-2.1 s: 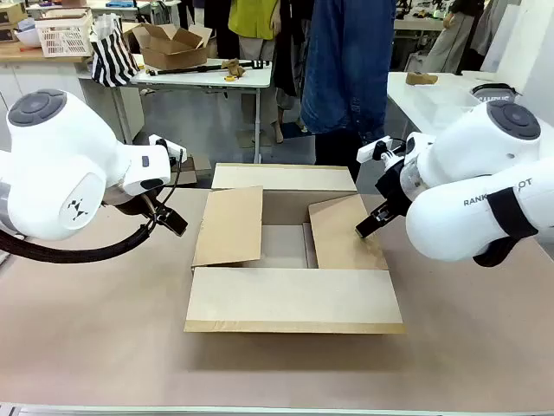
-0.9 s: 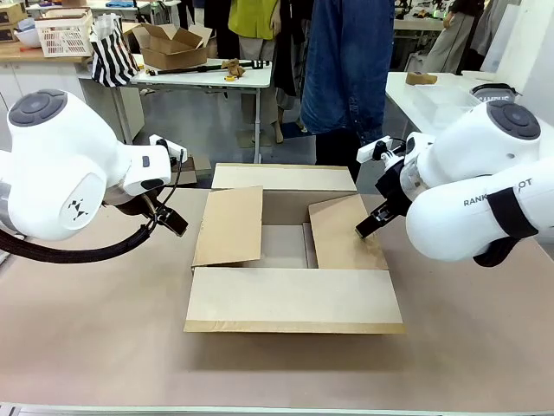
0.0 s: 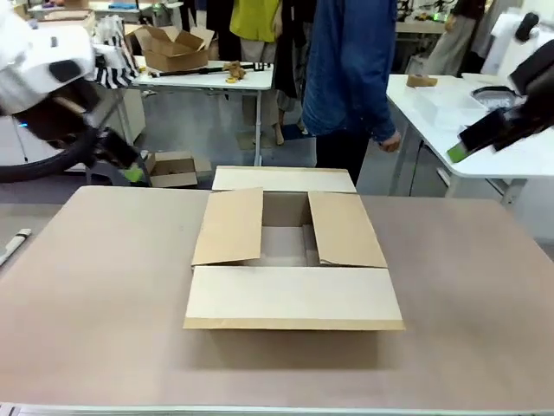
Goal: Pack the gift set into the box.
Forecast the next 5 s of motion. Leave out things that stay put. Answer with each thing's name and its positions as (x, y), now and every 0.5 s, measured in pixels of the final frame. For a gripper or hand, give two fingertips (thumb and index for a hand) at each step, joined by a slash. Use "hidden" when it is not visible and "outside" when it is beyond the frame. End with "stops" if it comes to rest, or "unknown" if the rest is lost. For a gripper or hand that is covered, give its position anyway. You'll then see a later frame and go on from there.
white digital clock: (477, 131) (477, 131) (477, 131) (478, 132) (472, 106) (463, 97) (452, 107) (451, 114) stops
hand on the left: (399, 143)/(395, 150) (442, 103)/(439, 111) (485, 117)/(491, 120) (492, 129)/(497, 133) (488, 101)/(495, 100) (476, 91)/(482, 91) (464, 100)/(469, 101) (461, 104)/(467, 106) (461, 105)/(467, 108) (471, 90)/(477, 93) (491, 99)/(497, 102)
robot's left gripper: (135, 177)/(95, 164) (133, 177)/(96, 166) (92, 129)/(97, 151) (112, 107)/(132, 158) (104, 109)/(126, 157) (152, 127)/(151, 171) (268, 154)/(226, 178) (292, 205)/(245, 205) (297, 216)/(255, 208) (296, 214)/(254, 205) (280, 217)/(242, 206)
robot's right gripper: (483, 150)/(444, 157) (497, 152)/(460, 152) (529, 163)/(529, 118) (501, 157)/(509, 103) (532, 152)/(546, 95) (527, 152)/(541, 95) stops

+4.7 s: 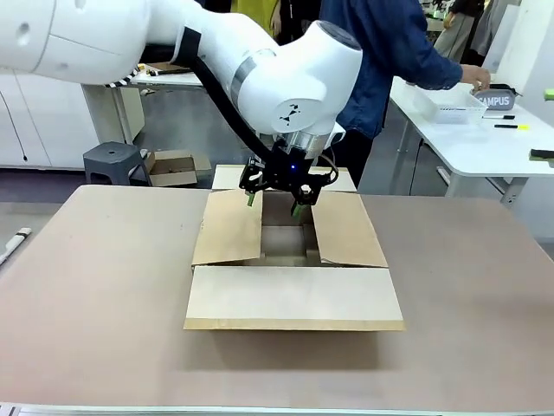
yellow and black highlighter: (512, 127) (512, 127) (512, 127) (514, 115) (507, 88) (478, 85) (453, 92) (442, 100) hidden hidden hidden
hand on the left: (481, 87)/(486, 89) (497, 107)/(504, 110) (506, 121)/(515, 124) (509, 113)/(517, 117) (505, 87)/(510, 90) (477, 84)/(482, 86) (454, 90)/(459, 93) (447, 100)/(450, 103) (447, 102)/(450, 106) (445, 100)/(448, 104) outside
robot's left gripper: (294, 212)/(253, 202) (271, 224)/(234, 212) (264, 223)/(227, 211) (238, 208)/(201, 193) (226, 194)/(187, 181) (210, 182)/(167, 176) (193, 178)/(148, 182) (177, 178)/(137, 196) (160, 197)/(121, 218) (164, 191)/(125, 211) (164, 191)/(125, 211)
robot's right gripper: (527, 153)/(541, 97) (527, 153)/(541, 97) (527, 153)/(541, 97) (527, 153)/(541, 97) (527, 153)/(541, 97) (527, 153)/(541, 97) (528, 153)/(541, 97) (528, 153)/(541, 97) (528, 154)/(541, 97) (525, 131)/(545, 73) (316, 163)/(305, 120)

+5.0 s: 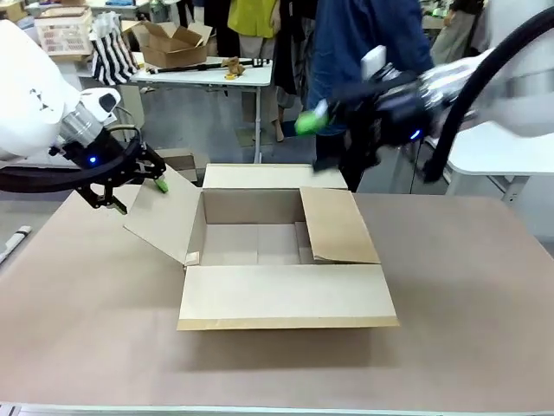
robot's right gripper: (316, 163)/(305, 120) (318, 210)/(297, 185) (323, 202)/(284, 200) (349, 210)/(307, 229) (337, 219)/(296, 236) (341, 222)/(300, 234) (345, 220)/(306, 233) (368, 188)/(328, 205) (401, 173)/(358, 192) (396, 185)/(351, 198) (436, 215)/(389, 208)

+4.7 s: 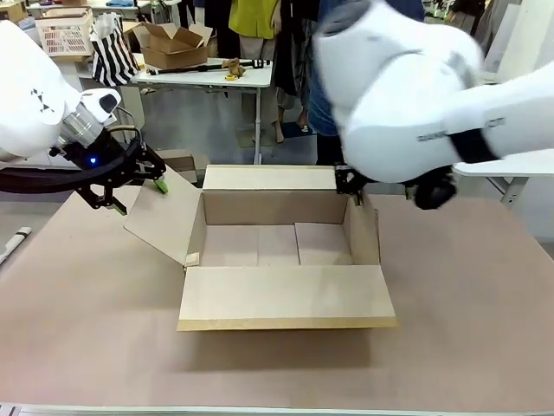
grey CAMPUS pencil case: hidden hidden hidden hidden hidden hidden (448, 80) (443, 89) (443, 94) stops
hand on the left: outside outside outside outside outside outside (449, 71)/(454, 75) (442, 80)/(446, 85) (441, 89)/(442, 94) (438, 85)/(440, 90) (414, 115)/(411, 122)
robot's right gripper: (409, 199)/(361, 202) (436, 217)/(391, 205) stops

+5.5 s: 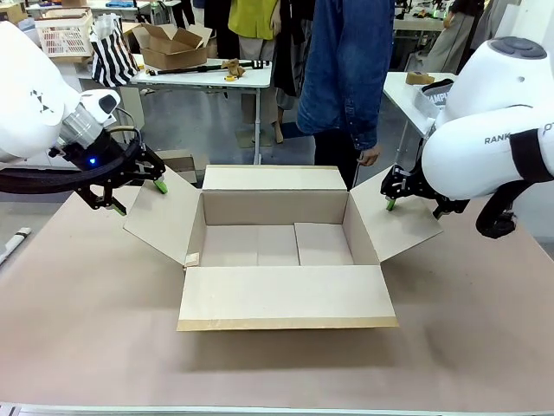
white plastic basket: (449, 104) (449, 104) (449, 104) (449, 104) (449, 104) (449, 104) (449, 92) (430, 91) (399, 98) (348, 103) (314, 112)
white digital clock: hidden hidden hidden hidden hidden hidden hidden hidden (375, 101) (313, 101) (281, 107)
yellow and black highlighter: hidden hidden hidden hidden hidden hidden hidden hidden (396, 108) (332, 112) (299, 119)
grey CAMPUS pencil case: (444, 94) (444, 94) (444, 94) (444, 94) hidden (444, 94) (449, 81) (437, 80) (413, 89) (369, 95) (345, 104)
hand on the left: (377, 156)/(371, 165) (377, 153)/(373, 160) (383, 153)/(380, 161) (387, 151)/(383, 158) outside outside (452, 81)/(449, 89) (419, 84)/(416, 92) (365, 88)/(360, 96) (297, 85)/(293, 94) (262, 85)/(254, 95)
hand on the right: outside outside outside outside outside outside (432, 61)/(441, 62) (428, 64)/(438, 67) (422, 70)/(432, 74) (387, 84)/(399, 92) (372, 97)/(379, 110)

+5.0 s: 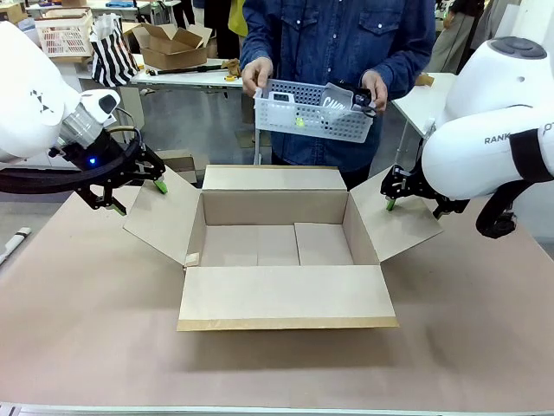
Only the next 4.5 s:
white plastic basket: (314, 112) (285, 146) (280, 209) (277, 229) (277, 235) stops
white digital clock: (281, 107) (247, 142) (238, 205) (235, 231) (238, 237) stops
yellow and black highlighter: (299, 119) (268, 154) (261, 214) (258, 239) (259, 246) stops
white marker with black cap: hidden (296, 153) (291, 211) (287, 237) (288, 244) stops
grey CAMPUS pencil case: (345, 104) (321, 137) (317, 200) (313, 224) (315, 232) stops
hand on the left: (262, 85)/(254, 95) (225, 114)/(212, 125) (216, 185)/(202, 200) (214, 213)/(202, 226) (217, 218)/(203, 232) (246, 167)/(241, 178) (258, 168)/(254, 176) outside outside outside
hand on the right: (372, 97)/(379, 110) (351, 123)/(362, 140) (345, 185)/(357, 197) (338, 209)/(350, 217) (337, 217)/(349, 227) (343, 164)/(343, 175) (351, 174)/(354, 181) (352, 180)/(356, 186) (357, 179)/(360, 185) (362, 178)/(366, 185)

